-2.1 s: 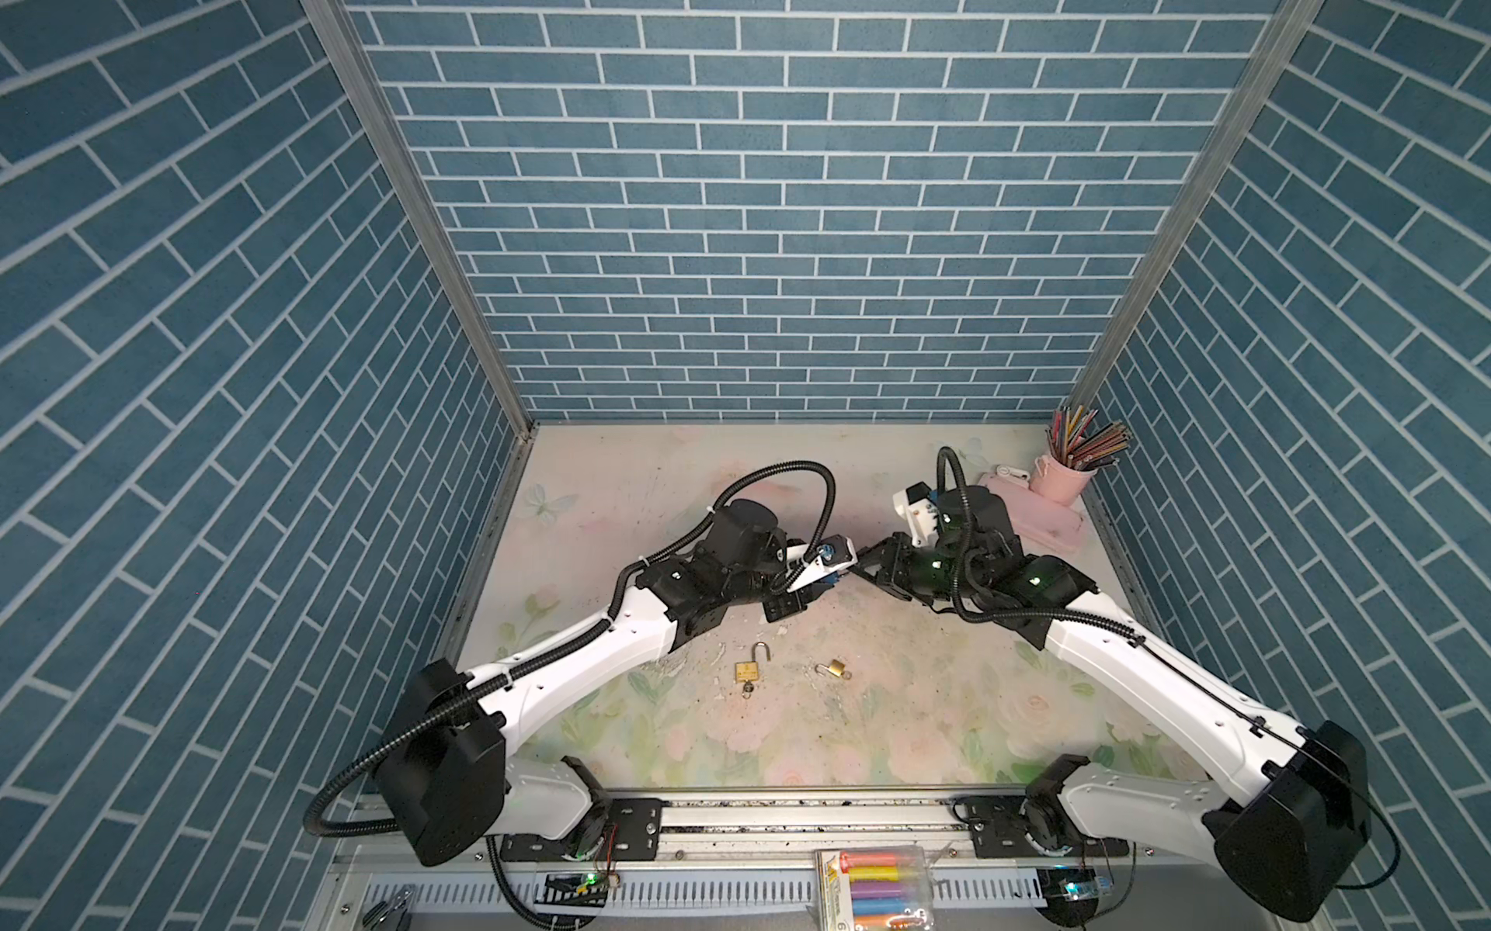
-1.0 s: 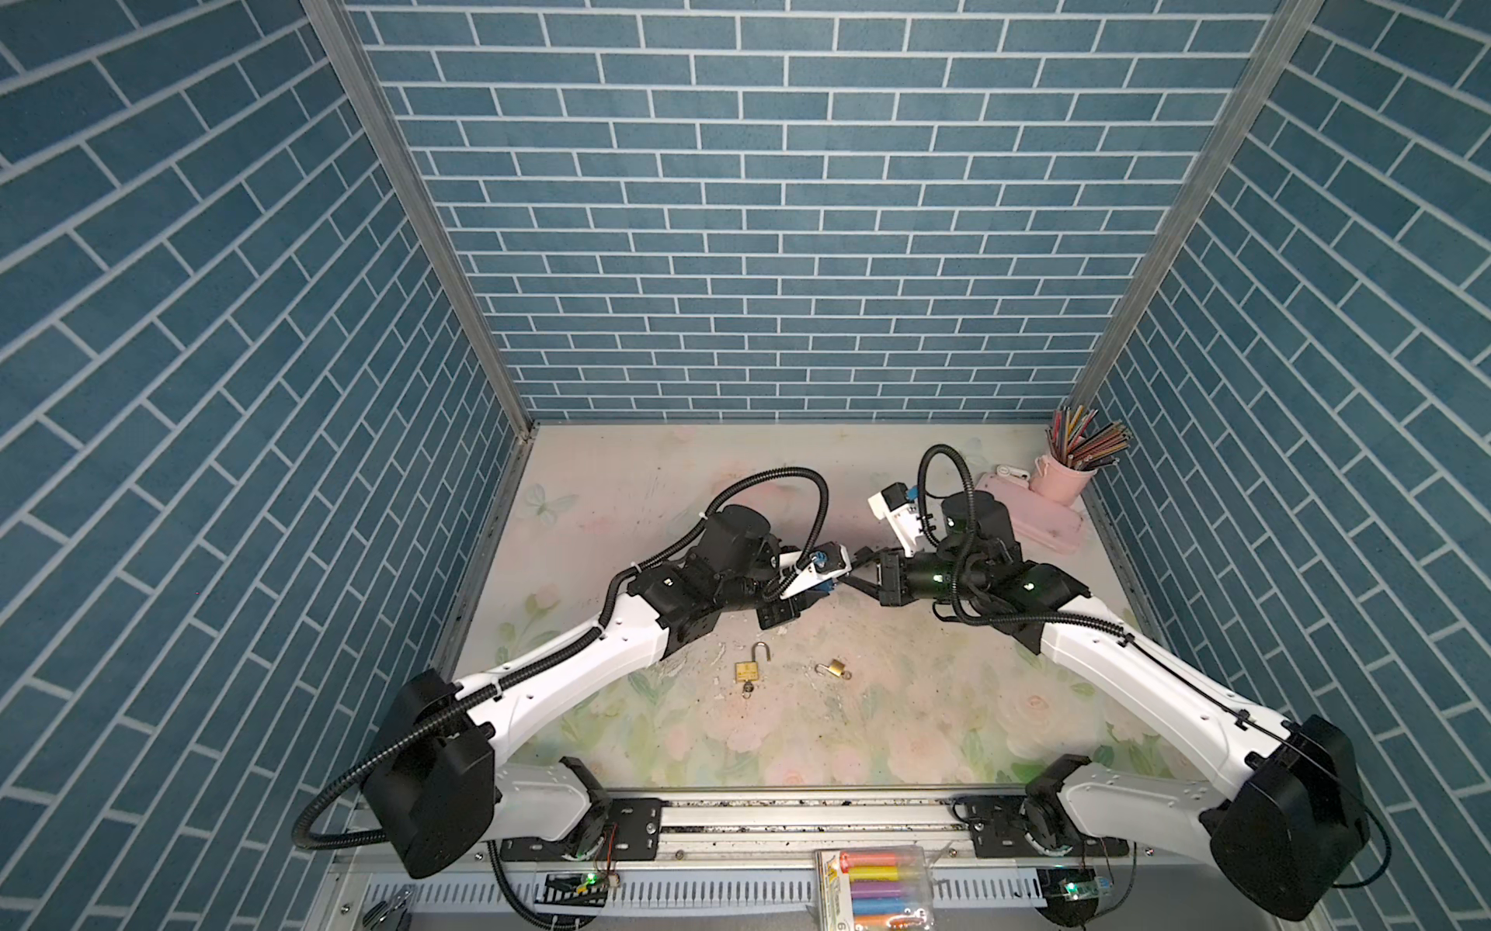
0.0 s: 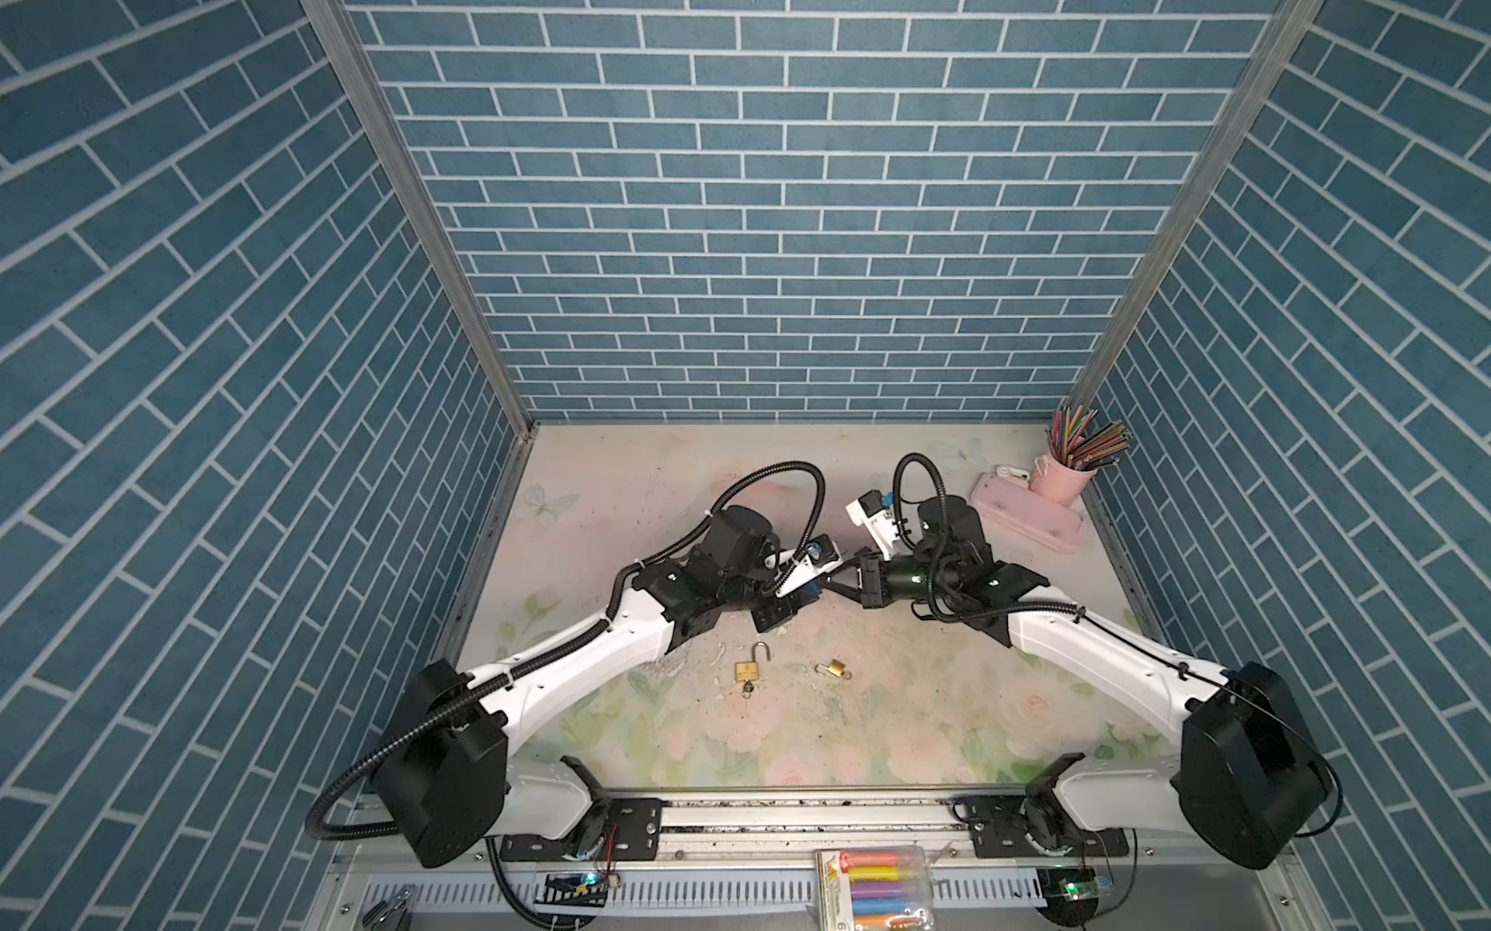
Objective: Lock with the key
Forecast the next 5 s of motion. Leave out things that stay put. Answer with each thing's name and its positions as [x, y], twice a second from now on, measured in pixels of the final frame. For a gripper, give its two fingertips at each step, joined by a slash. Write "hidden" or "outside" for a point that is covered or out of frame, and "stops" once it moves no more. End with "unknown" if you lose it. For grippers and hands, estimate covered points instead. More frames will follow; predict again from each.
blue padlock: [813, 587] [816, 577] [799, 562] [748, 569] [719, 576] [715, 577] [712, 580] [709, 581] [692, 571] [659, 547] hidden
robot's left gripper: [811, 573]/[820, 596] [810, 565]/[821, 588] [794, 573]/[810, 593] [738, 550]/[754, 542] [722, 582]/[728, 565] [718, 584]/[722, 566] [715, 587]/[719, 568] [714, 590]/[718, 571] [689, 578]/[692, 559] [659, 551]/[673, 536] [660, 652]/[680, 642]
robot's right gripper: [816, 584]/[818, 584] [818, 573]/[819, 572] [849, 544]/[864, 532] [838, 598]/[851, 582] [769, 593]/[781, 582] [742, 581]/[749, 575] [728, 586]/[732, 582] [728, 588]/[728, 587] [730, 596]/[731, 595] [766, 607]/[767, 607] [771, 611]/[771, 611]

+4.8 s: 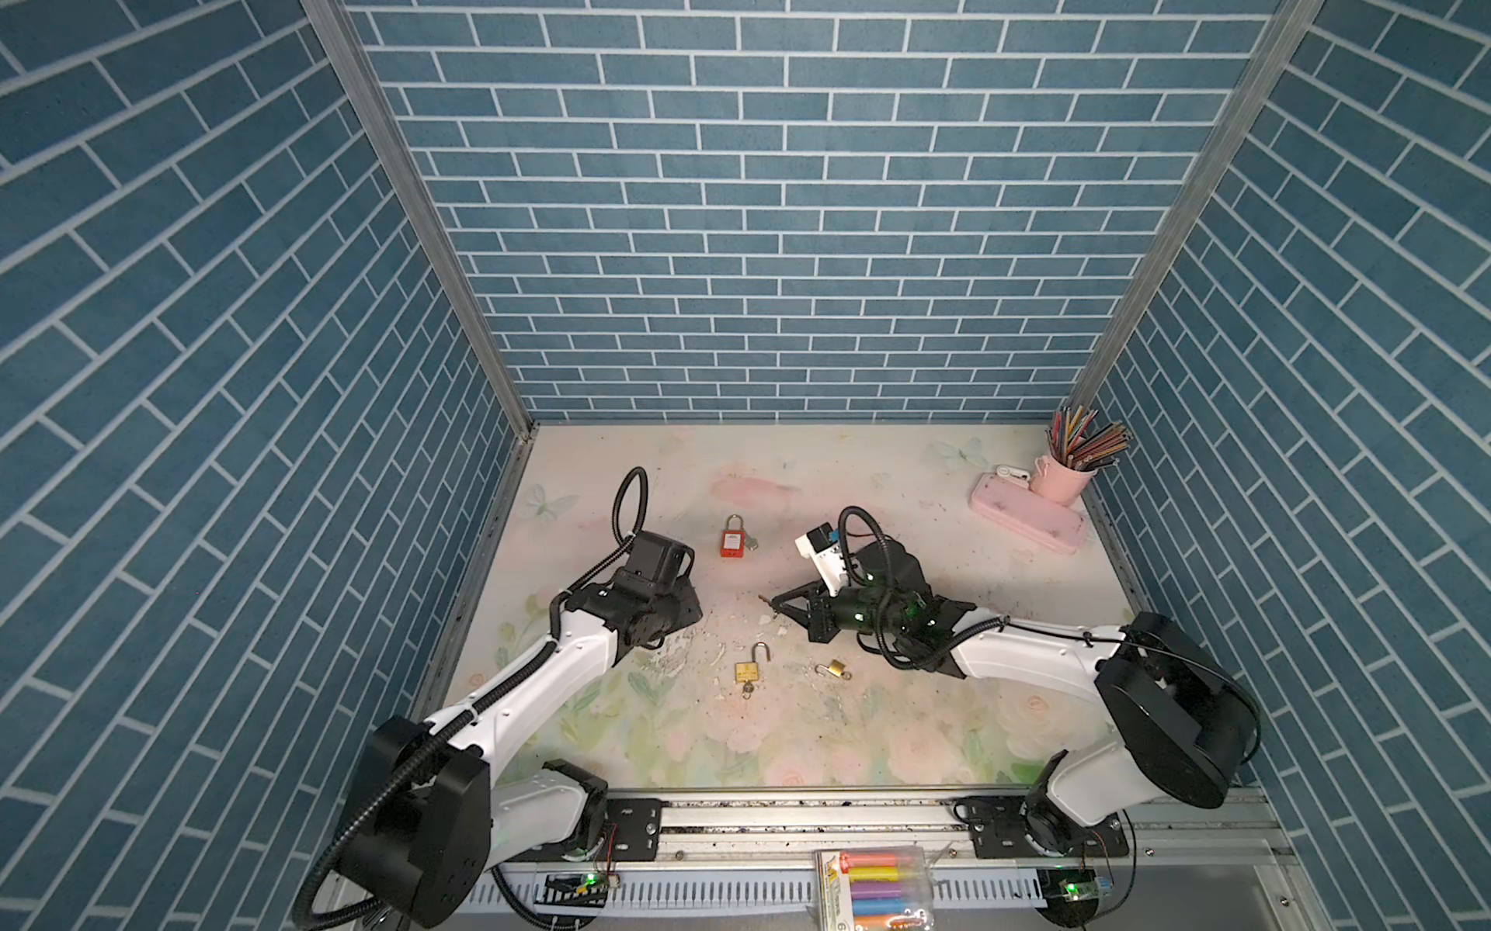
small silver key: [767, 603] [757, 619] [750, 621] [741, 612] [715, 607] [699, 612] [691, 616] [692, 619] [694, 619] [694, 619] hidden
robot's left gripper: [670, 614]/[691, 604] [663, 654]/[683, 642] [669, 640]/[692, 627] [664, 615]/[699, 599] [605, 521]/[655, 515] [616, 525]/[668, 526] [618, 526]/[669, 528] [608, 525]/[666, 526] [594, 544]/[651, 532] [662, 615]/[714, 601] [712, 676]/[763, 669]
robot's right gripper: [773, 603]/[774, 603] [760, 619]/[760, 619] [756, 621]/[756, 621] [745, 610]/[746, 610] [714, 596]/[714, 595] [699, 614]/[699, 614] [691, 615]/[692, 614] [686, 613]/[697, 607] [721, 555]/[744, 541] [836, 608]/[871, 593] [858, 637]/[892, 628]

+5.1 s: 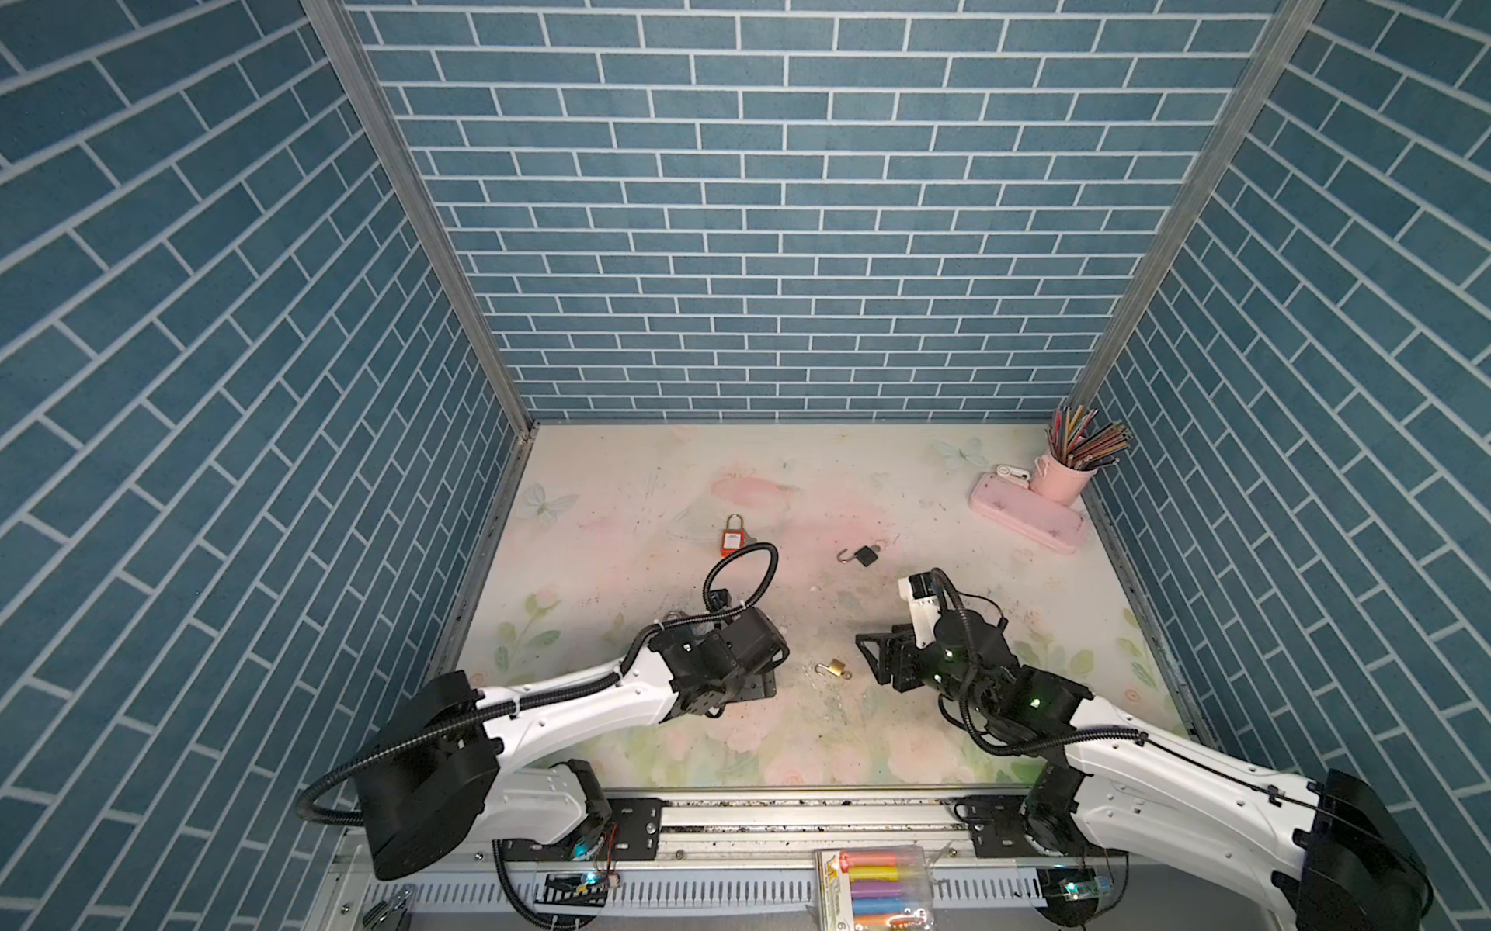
large brass padlock: hidden hidden hidden hidden hidden [813, 579] [818, 589] [821, 591] [822, 599] [821, 615] [825, 619]
robot's left gripper: [715, 678]/[765, 672] [723, 680]/[764, 677] [732, 673]/[763, 671] [738, 672]/[759, 671] [796, 608]/[816, 619] [797, 569]/[811, 589] [810, 581]/[821, 602] [814, 577]/[826, 599] [815, 589]/[824, 612] [811, 604]/[816, 628] [813, 604]/[817, 629]
robot's right gripper: [858, 638]/[892, 630] [855, 637]/[888, 631] [857, 635]/[890, 629] [857, 630]/[890, 625] [882, 571]/[912, 569] [868, 602]/[889, 588] [845, 590]/[862, 580] [847, 589]/[862, 581] [865, 579]/[885, 575] [855, 597]/[866, 601] [837, 608]/[846, 612]

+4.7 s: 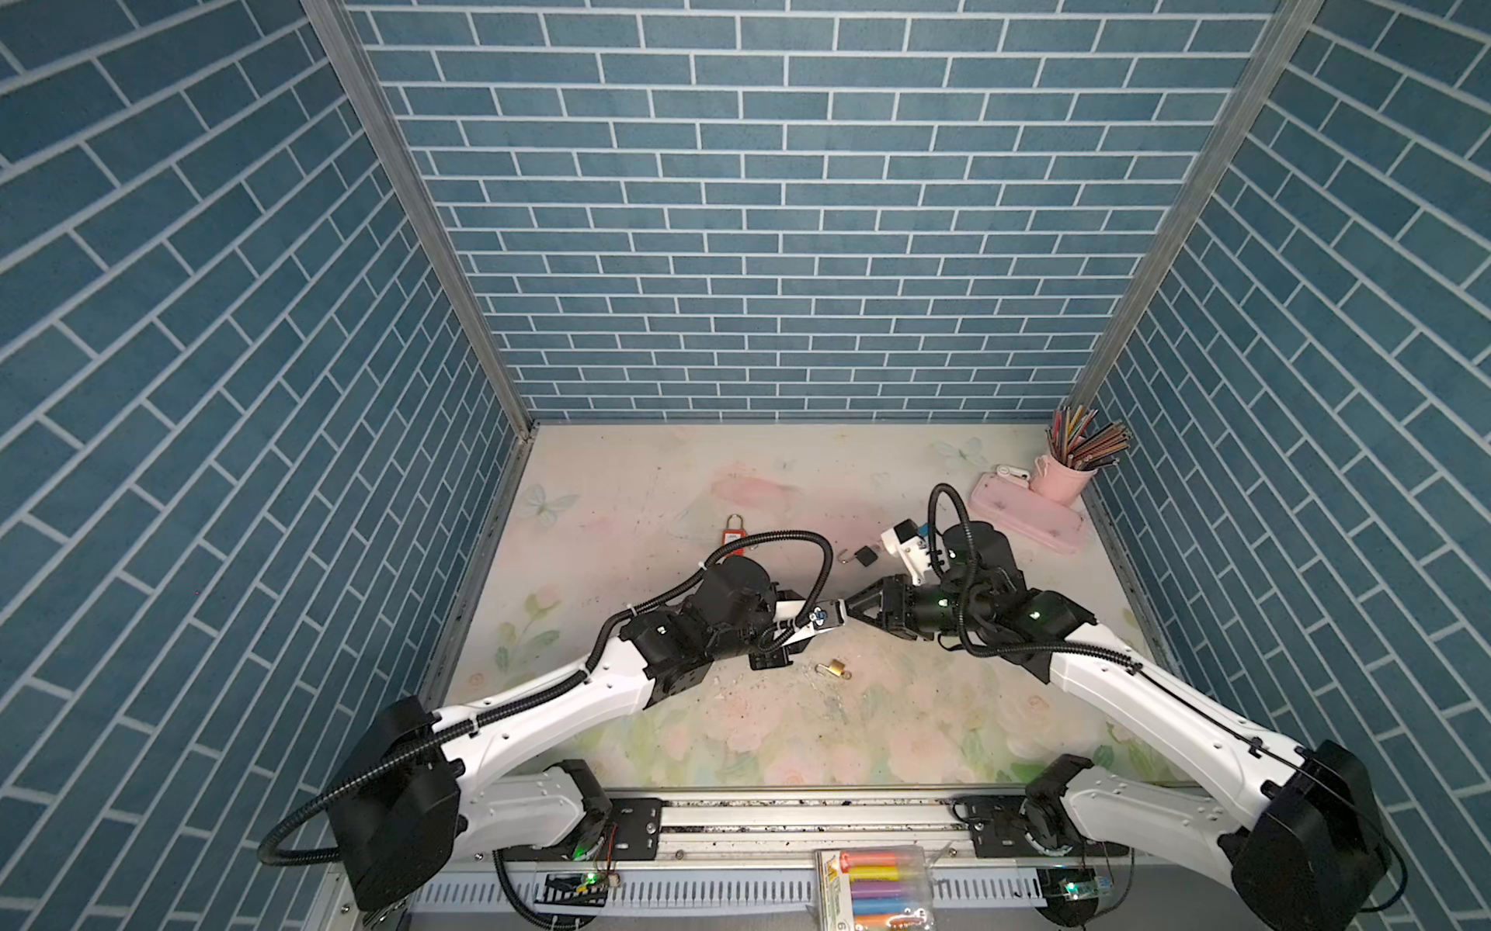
robot's right gripper: [842, 607]/[852, 612] [834, 609]/[842, 613] [832, 611]/[838, 613] [838, 602]/[845, 604] [841, 601]/[842, 602] [844, 612]/[845, 612] [838, 615]/[839, 615] [832, 611]/[832, 611] [826, 611]/[827, 610] stops

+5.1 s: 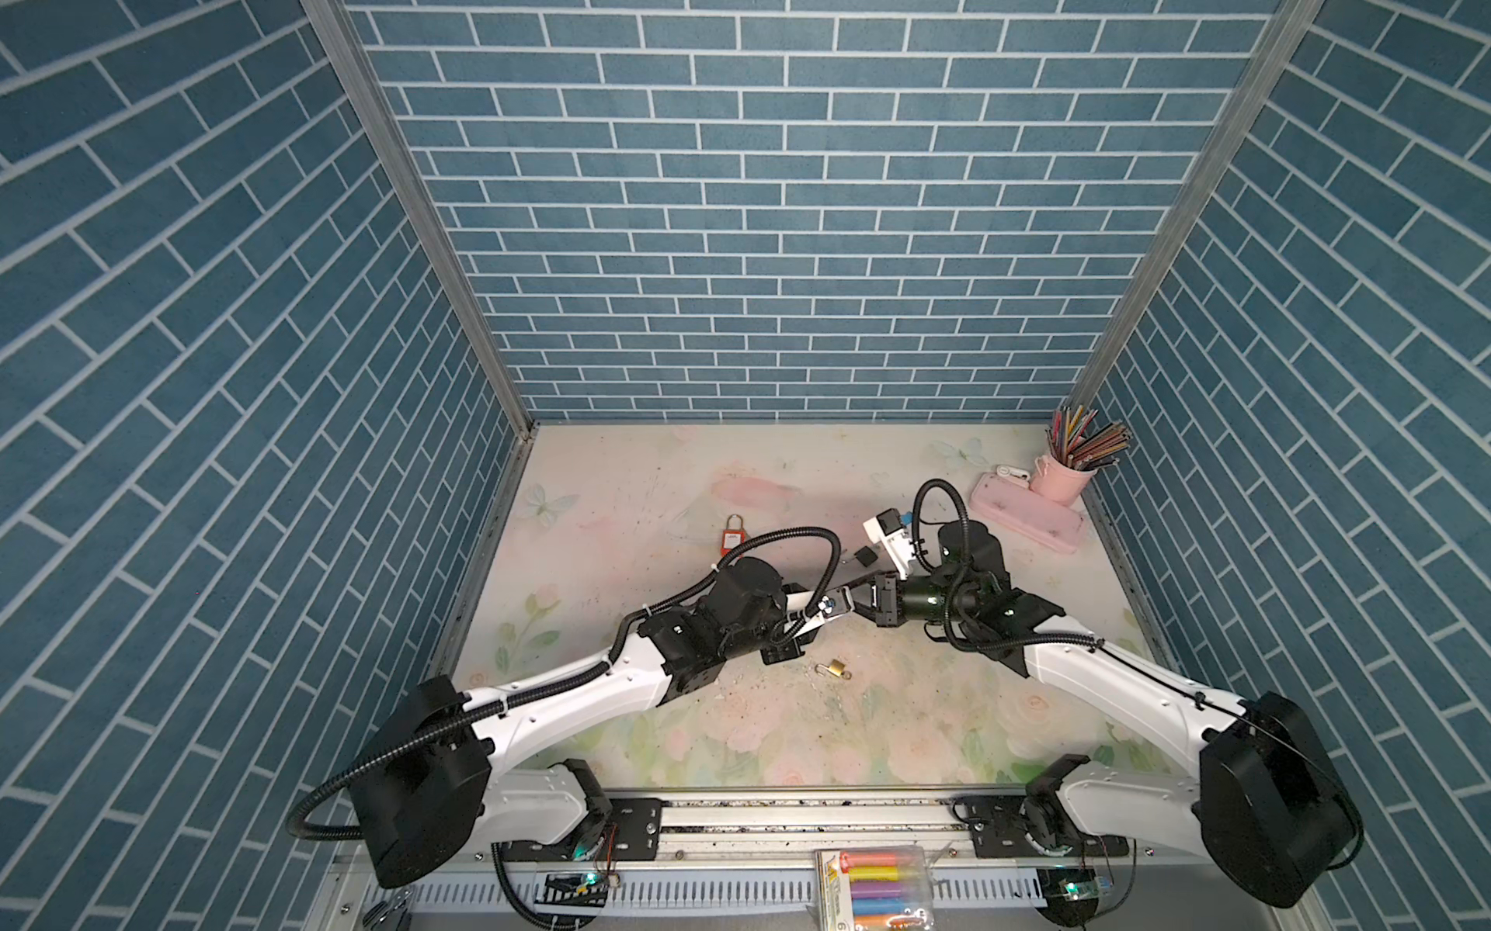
large brass padlock: [832, 605] [832, 605] [834, 607] [839, 600] [826, 571] [812, 530] [805, 548] [800, 562] stops
brass padlock's key with ring: hidden hidden hidden hidden hidden [821, 554] [815, 569] stops
robot's left gripper: [818, 595]/[825, 619] [820, 595]/[827, 619] [825, 602]/[832, 626] [836, 594]/[843, 618] [819, 553]/[835, 571] [809, 538]/[823, 533] [806, 561]/[817, 550] [803, 572]/[813, 559] stops
robot's right gripper: [830, 598]/[830, 598] [830, 598]/[832, 598] [833, 605]/[833, 604] [846, 606]/[853, 604] [876, 599]/[888, 587] [861, 595]/[872, 588] [826, 575]/[837, 569] [811, 576]/[819, 571] stops

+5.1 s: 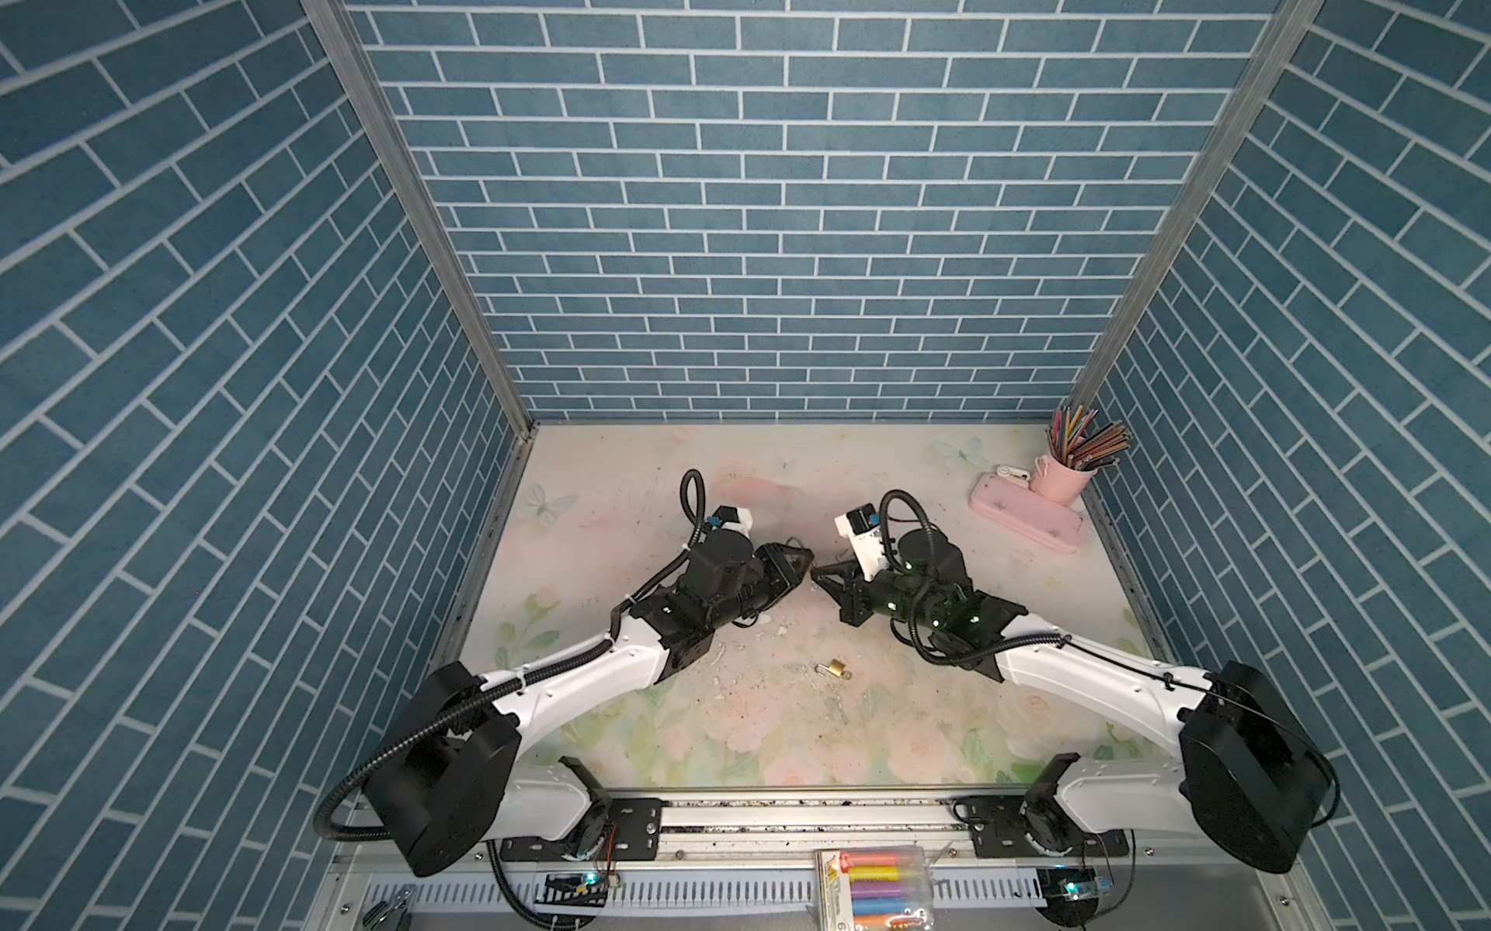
large brass padlock: [797, 556] [804, 538] [801, 528] [799, 519] [799, 512] [799, 512] [799, 512] [799, 510] [805, 508] [815, 541] [825, 584]
brass padlock's key with ring: [808, 573] [818, 556] [817, 549] [816, 541] [815, 535] [815, 538] [813, 538] [813, 535] [817, 533] hidden hidden
robot's left gripper: [797, 564]/[810, 553] [808, 544]/[818, 536] [812, 527]/[821, 521] [801, 513]/[809, 507] [801, 520]/[810, 515] [801, 521]/[811, 515] [802, 522]/[811, 516] [801, 517]/[810, 512] [807, 515]/[815, 516] [796, 518]/[810, 518] [819, 560]/[831, 583]
robot's right gripper: [811, 576]/[813, 575] [822, 558]/[822, 557] [823, 542]/[824, 542] [842, 549]/[848, 543] [845, 537]/[854, 531] [820, 538]/[828, 533] [816, 538]/[816, 537] [817, 533]/[817, 533] [818, 537]/[818, 536] [820, 543]/[826, 538] [868, 550]/[878, 542]

